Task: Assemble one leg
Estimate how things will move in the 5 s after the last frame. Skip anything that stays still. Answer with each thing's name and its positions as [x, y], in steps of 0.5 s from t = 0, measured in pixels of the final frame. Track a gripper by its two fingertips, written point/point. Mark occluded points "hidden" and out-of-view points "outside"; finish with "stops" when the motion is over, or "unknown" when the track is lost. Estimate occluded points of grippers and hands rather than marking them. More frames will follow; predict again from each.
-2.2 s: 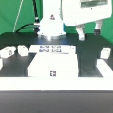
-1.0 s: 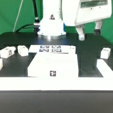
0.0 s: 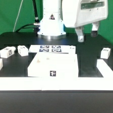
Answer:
white square tabletop: [55, 64] [55, 64] [55, 64] [55, 64] [55, 64] [55, 64] [54, 65] [55, 66] [58, 67] [64, 68] [72, 70]
gripper: [82, 42]/[91, 38] [75, 51]/[78, 44] [71, 52]/[71, 47] [59, 55]/[60, 49] [58, 56]/[59, 50] [61, 59]/[62, 53] [61, 61]/[62, 56] [61, 59]/[61, 58] [61, 58]/[62, 58] [69, 61]/[69, 60] [75, 62]/[75, 61]

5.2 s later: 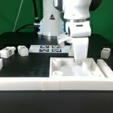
gripper: [77, 62]/[76, 62] [77, 63]/[76, 61] [77, 66]/[75, 59] [78, 63]/[76, 57] [81, 53]/[80, 48] [79, 52]/[85, 48] [87, 51]/[101, 48] [92, 51]/[108, 49] [97, 49]/[112, 50] [95, 49]/[111, 50] [97, 49]/[112, 50]

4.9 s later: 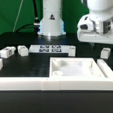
white table leg with tags: [106, 53] [106, 53] [106, 53] [106, 53] [105, 53] [101, 48] [93, 41] [86, 40] [83, 39] [85, 40] [87, 40]
gripper: [96, 49]/[112, 50] [97, 51]/[112, 53] [98, 51]/outside [101, 51]/outside [104, 52]/[111, 52] [100, 49]/[107, 49] [94, 40]/[101, 41] [84, 45]/[91, 45] [77, 38]/[85, 38] [79, 40]/[87, 39] [80, 40]/[88, 39]

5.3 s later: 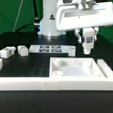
white table leg with tags: [88, 40] [90, 44] [92, 48] [94, 53] [96, 58] [97, 62] [98, 63] stops
gripper: [84, 43]/[92, 42] [86, 47]/[95, 46] [84, 49]/[93, 48] [87, 57]/[96, 56] [92, 62]/[101, 60] [91, 65]/[100, 64] [91, 66]/[101, 65] [86, 67]/[106, 64] [86, 59]/[107, 56] [88, 60]/[107, 57] [87, 58]/[107, 53]

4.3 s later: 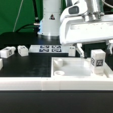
white square tabletop: [77, 70] [77, 70] [77, 70] [79, 70] [79, 70] stops
white table leg with tags: [98, 63] [98, 63] [99, 63] [100, 62] [100, 62] [100, 63] [102, 63] stops
gripper: [87, 58]/[107, 56] [86, 60]/[106, 56] [90, 60]/[110, 54] [95, 59]/[104, 56] [95, 59]/[105, 58] [95, 58]/[105, 59] [102, 58]/[109, 60] [100, 57]/[111, 61] [90, 59]/[112, 58] [92, 60]/[112, 56] [97, 59]/[106, 58]

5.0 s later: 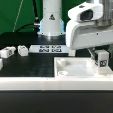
gripper: [97, 59]/[106, 58] [96, 59]/[106, 59] [98, 58]/[107, 60] [102, 57]/[108, 61] [97, 57]/outside [94, 58]/outside [98, 59]/[111, 58] [97, 59]/[108, 58] [97, 58]/[107, 60] [101, 57]/[106, 61] [98, 57]/[110, 62]

